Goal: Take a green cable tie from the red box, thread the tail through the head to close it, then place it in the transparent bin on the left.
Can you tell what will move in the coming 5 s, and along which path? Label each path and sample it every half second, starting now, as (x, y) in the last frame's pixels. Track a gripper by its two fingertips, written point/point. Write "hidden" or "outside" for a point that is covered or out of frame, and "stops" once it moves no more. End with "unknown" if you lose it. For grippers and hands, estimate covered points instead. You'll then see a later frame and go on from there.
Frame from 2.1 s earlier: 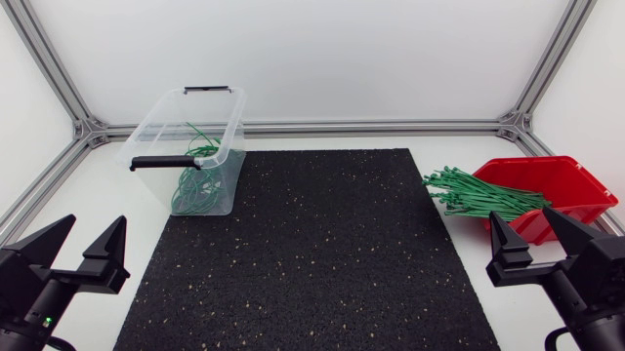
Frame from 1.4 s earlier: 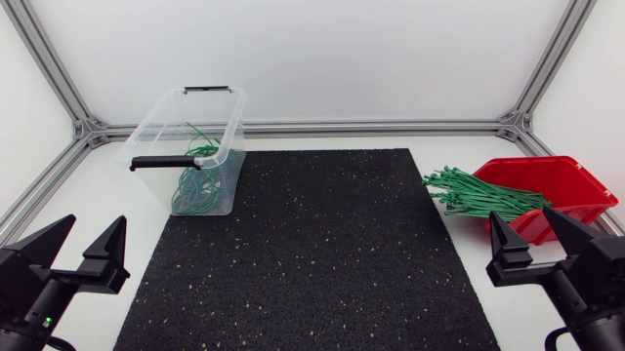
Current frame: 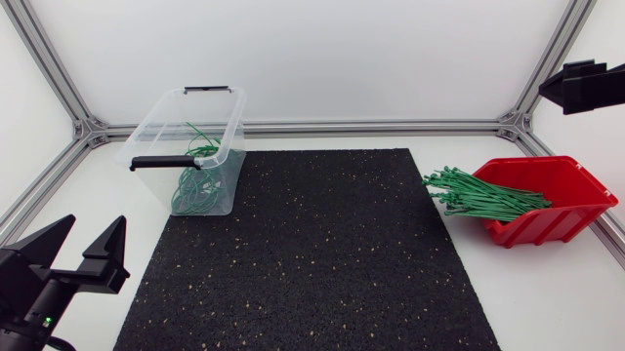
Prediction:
green cable tie: (496, 199) (496, 199) (496, 199) (496, 199) (496, 199) (496, 199) (496, 199) (496, 199) (498, 196) (502, 190) (514, 148)
robot's right gripper: (534, 91)/(593, 80) (518, 129)/(548, 106) (510, 178)/(515, 143) (497, 230)/(485, 198) (474, 230)/(468, 211) (466, 223)/(461, 208) (459, 222)/(455, 212) (457, 219)/(455, 215) (458, 218)/(458, 218) (464, 183)/(464, 183) (475, 99)/(475, 99)

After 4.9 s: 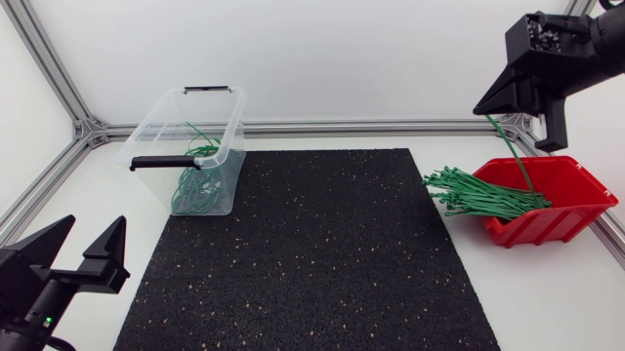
green cable tie: (515, 154) (509, 115) (450, 116) (360, 157) (293, 198) (260, 222) (264, 227) (268, 232) (276, 241) (298, 262) (309, 280)
robot's right gripper: (470, 116)/(470, 116) (493, 26)/(493, 26) (424, 33)/(424, 33) (311, 53)/(311, 53) (249, 115)/(249, 115) (247, 135)/(247, 135) (307, 137)/(307, 137) (283, 131)/(283, 131) (314, 168)/(314, 168) (350, 204)/(352, 204) (358, 212)/(375, 207)

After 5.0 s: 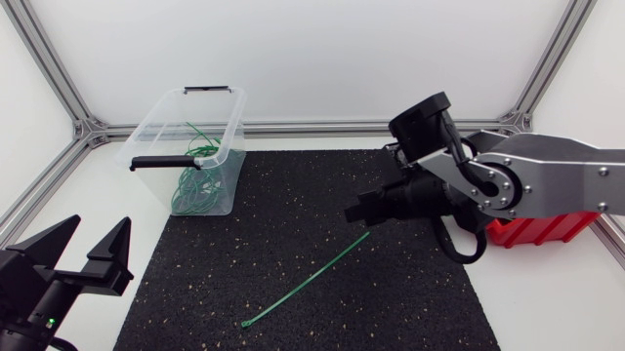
green cable tie: (309, 280) (309, 280) (309, 280) (309, 280) (309, 280) (312, 285) (321, 290) (329, 272) (336, 251) (334, 220) (327, 188)
robot's left gripper: (82, 217)/(136, 220) (82, 217)/(135, 220) (82, 218)/(135, 220) (82, 218)/(135, 220) (82, 218)/(135, 220) (82, 218)/(135, 220) (82, 218)/(135, 220) (86, 217)/(139, 221) (114, 218)/(159, 228) (145, 172)/(176, 194) (185, 148)/(207, 178)
robot's right gripper: (358, 212)/(375, 207) (341, 251)/(371, 218) (305, 288)/(316, 241) (285, 321)/(282, 273) (278, 321)/(275, 293) (275, 313)/(273, 302) (274, 310)/(274, 309) (285, 275)/(285, 274) (291, 247)/(291, 247) (286, 190)/(286, 189) (278, 157)/(278, 156)

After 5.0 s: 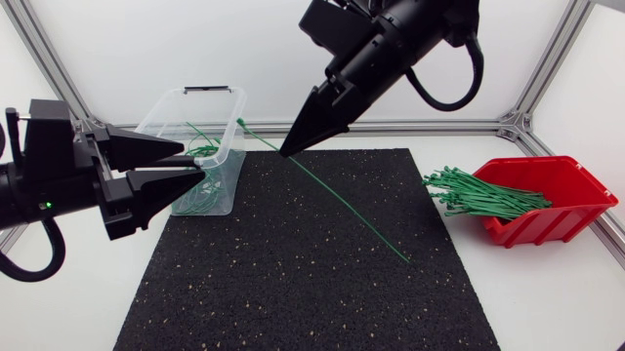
green cable tie: (327, 188) (325, 194) (319, 200) (313, 201) (310, 202) (305, 203) (305, 202) (305, 202) (305, 202) (302, 199) (292, 182)
robot's left gripper: (185, 148)/(207, 178) (217, 134)/(227, 175) (232, 137)/(238, 179) (249, 150)/(251, 191) (260, 149)/(258, 189) (260, 153)/(256, 185) (260, 154)/(256, 177) (260, 157)/(258, 172) (263, 161)/(261, 171) (261, 165)/(261, 165) (258, 160)/(258, 160)
robot's right gripper: (278, 157)/(278, 156) (278, 164)/(278, 164) (276, 176)/(276, 175) (272, 176)/(272, 176) (270, 180)/(270, 180) (268, 179)/(267, 179) (267, 179)/(267, 179) (267, 179)/(267, 179) (269, 182)/(269, 181) (270, 181)/(270, 180) (282, 189)/(275, 172)

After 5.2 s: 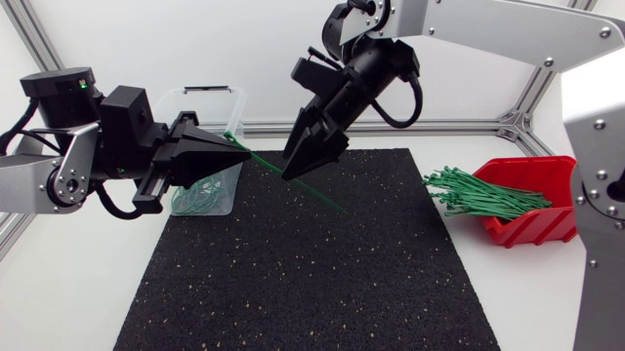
green cable tie: (287, 175) (276, 181) (271, 208) (269, 198) (267, 189) (265, 183) (263, 186) (260, 190) (259, 191) stops
robot's left gripper: (252, 157)/(252, 157) (248, 165)/(248, 165) (245, 177)/(245, 177) (239, 163)/(239, 163) (237, 150)/(237, 150) (235, 143)/(235, 143) (232, 136)/(233, 136) (230, 131)/(231, 133) (233, 134)/(234, 136) stops
robot's right gripper: (281, 182)/(281, 159) (289, 193)/(296, 161) (261, 199)/(277, 157) (251, 186)/(264, 160) (250, 180)/(252, 176) (244, 180)/(244, 180) (240, 176)/(240, 176) (240, 183)/(240, 183) (244, 178)/(244, 178) (240, 180)/(240, 180) (234, 185)/(234, 185)

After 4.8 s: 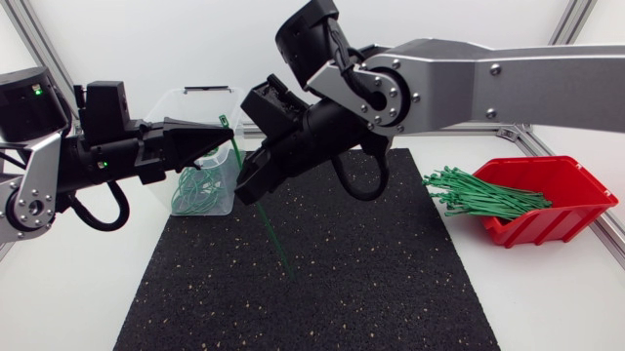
green cable tie: (255, 194) (255, 193) (303, 181) (281, 184) (219, 177) (239, 240) (267, 258) (276, 261) (278, 260) (267, 259) (262, 259)
robot's left gripper: (235, 134)/(235, 134) (234, 135)/(234, 135) (224, 149)/(224, 149) (213, 140)/(213, 140) (192, 118)/(192, 118) (236, 184)/(236, 184) (281, 185)/(281, 185) (297, 186)/(297, 186) (300, 188)/(300, 188) (286, 182)/(286, 182) (285, 185)/(285, 185)
robot's right gripper: (235, 184)/(235, 184) (236, 185)/(241, 179) (271, 177)/(290, 153) (295, 207)/(318, 165) (345, 254)/(360, 208) (357, 242)/(373, 195) (369, 259)/(384, 209) (360, 280)/(370, 228) (331, 251)/(341, 205) (307, 283)/(301, 236) (280, 297)/(265, 254)

